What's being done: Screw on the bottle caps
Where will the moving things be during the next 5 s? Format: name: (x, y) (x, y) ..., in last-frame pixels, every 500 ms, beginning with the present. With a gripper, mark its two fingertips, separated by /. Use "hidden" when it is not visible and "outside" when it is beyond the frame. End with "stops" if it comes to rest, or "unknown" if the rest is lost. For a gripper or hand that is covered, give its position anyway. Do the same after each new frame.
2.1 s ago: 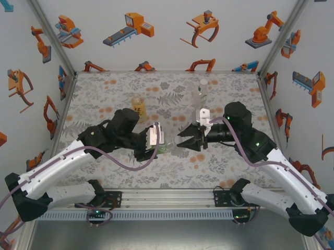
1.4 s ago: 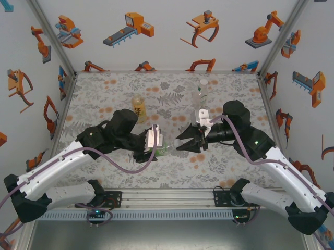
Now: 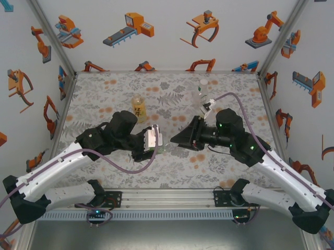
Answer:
robot's right gripper: (175, 130)/(178, 134) (176, 129)/(180, 134) (177, 124)/(185, 123) (179, 143)/(181, 127) (176, 147)/(174, 132) (174, 146)/(172, 133) (173, 145)/(173, 135) (172, 139)/(173, 132) (172, 129)/(176, 131) (173, 128)/(178, 131) (177, 124)/(184, 123)

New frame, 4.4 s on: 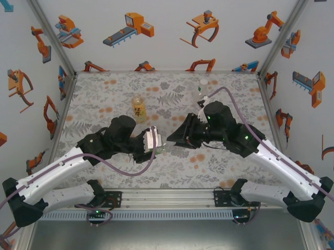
robot's left gripper: (161, 142)/(162, 155) (165, 141)/(165, 154) (166, 143)/(166, 155) stops
robot's right gripper: (172, 129)/(177, 133) (176, 123)/(184, 125) (177, 134)/(182, 123) (177, 147)/(177, 131) (174, 149)/(173, 135) (173, 148)/(172, 136) (172, 148)/(172, 137) (172, 146)/(172, 137) (169, 132)/(173, 130) (174, 128)/(179, 130) (177, 127)/(185, 122)

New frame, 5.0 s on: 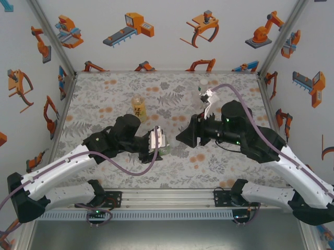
clear bottle with green label: (162, 147) (162, 148) (163, 148) (163, 149) (164, 150) (165, 151) (165, 152) (164, 151) (162, 148) (165, 145) (177, 127)
robot's left gripper: (168, 144)/(168, 156) (168, 145)/(168, 157) (168, 145)/(168, 158) (169, 147)/(168, 159) (170, 147)/(169, 159) (171, 149)/(170, 161) (171, 149)/(169, 161) (170, 147)/(169, 160) (167, 144)/(167, 156) (166, 137)/(168, 156) (153, 125)/(162, 143)
robot's right gripper: (178, 126)/(185, 122) (175, 142)/(177, 127) (173, 146)/(172, 132) (172, 146)/(172, 135) (172, 146)/(172, 137) (173, 147)/(174, 138) (174, 147)/(174, 139) (172, 139)/(175, 133) (175, 130)/(180, 132) (175, 128)/(180, 131) (181, 113)/(188, 114)

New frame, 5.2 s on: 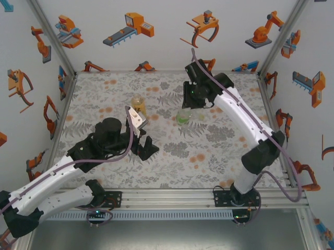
clear bottle with green label: (184, 116) (183, 104) (182, 105) (181, 105) (181, 105) (181, 105) hidden (181, 105) stops
bottle with yellow label: (139, 109) (139, 109) (139, 109) (139, 109) (139, 109) (139, 109) (139, 109) (139, 109) (140, 110) (148, 112) (165, 123)
robot's left gripper: (149, 126)/(160, 140) (148, 130)/(159, 142) (148, 130)/(159, 142) (146, 130)/(158, 141) (140, 130)/(153, 141) (124, 136)/(138, 145) (116, 139)/(130, 147) (113, 140)/(128, 148) (110, 140)/(125, 148) (114, 137)/(128, 146) (141, 130)/(151, 145)
robot's right gripper: (184, 98)/(191, 98) (181, 86)/(188, 86) (180, 88)/(186, 88) (177, 82)/(186, 82) (176, 80)/(186, 79) (151, 100)/(163, 95) (134, 102)/(146, 92) (127, 102)/(138, 93) (127, 100)/(134, 94) (136, 99)/(144, 93) (159, 105)/(168, 100)

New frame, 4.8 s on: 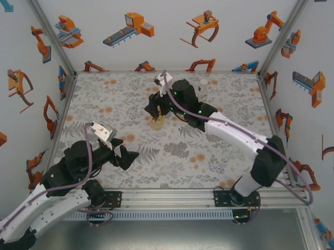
bottle with yellow label: (157, 115) (172, 131) (171, 138) (169, 137) (170, 138) (169, 137) (158, 136) (151, 136) (149, 138) (146, 139) (144, 139)
robot's left gripper: (122, 134)/(136, 145) (150, 128)/(158, 146) (169, 127)/(172, 146) (175, 130)/(176, 146) (178, 135)/(178, 145) (177, 136)/(177, 145) (165, 134)/(168, 143) (151, 136)/(156, 146) (148, 138)/(153, 147) stops
robot's right gripper: (144, 100)/(153, 93) (165, 111)/(174, 106) (169, 116)/(175, 112) (166, 115)/(171, 110) (166, 116)/(171, 111) (170, 116)/(178, 110) (179, 106)/(192, 98) (194, 97)/(205, 97) (208, 107)/(213, 108) (207, 110)/(210, 112) (205, 110)/(208, 111)

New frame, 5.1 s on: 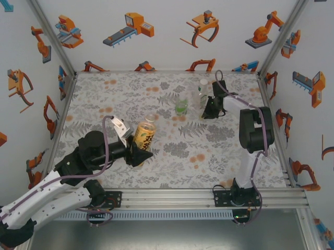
yellow bottle cap: (201, 117) (201, 117) (195, 131) (188, 144) (181, 153) stops
robot's right gripper: (205, 110)/(208, 111) (206, 111)/(207, 111) (209, 118)/(209, 118) (188, 137)/(188, 137) (184, 144)/(184, 144) (182, 144)/(184, 144) (176, 142)/(183, 142) (176, 144)/(183, 144) stops

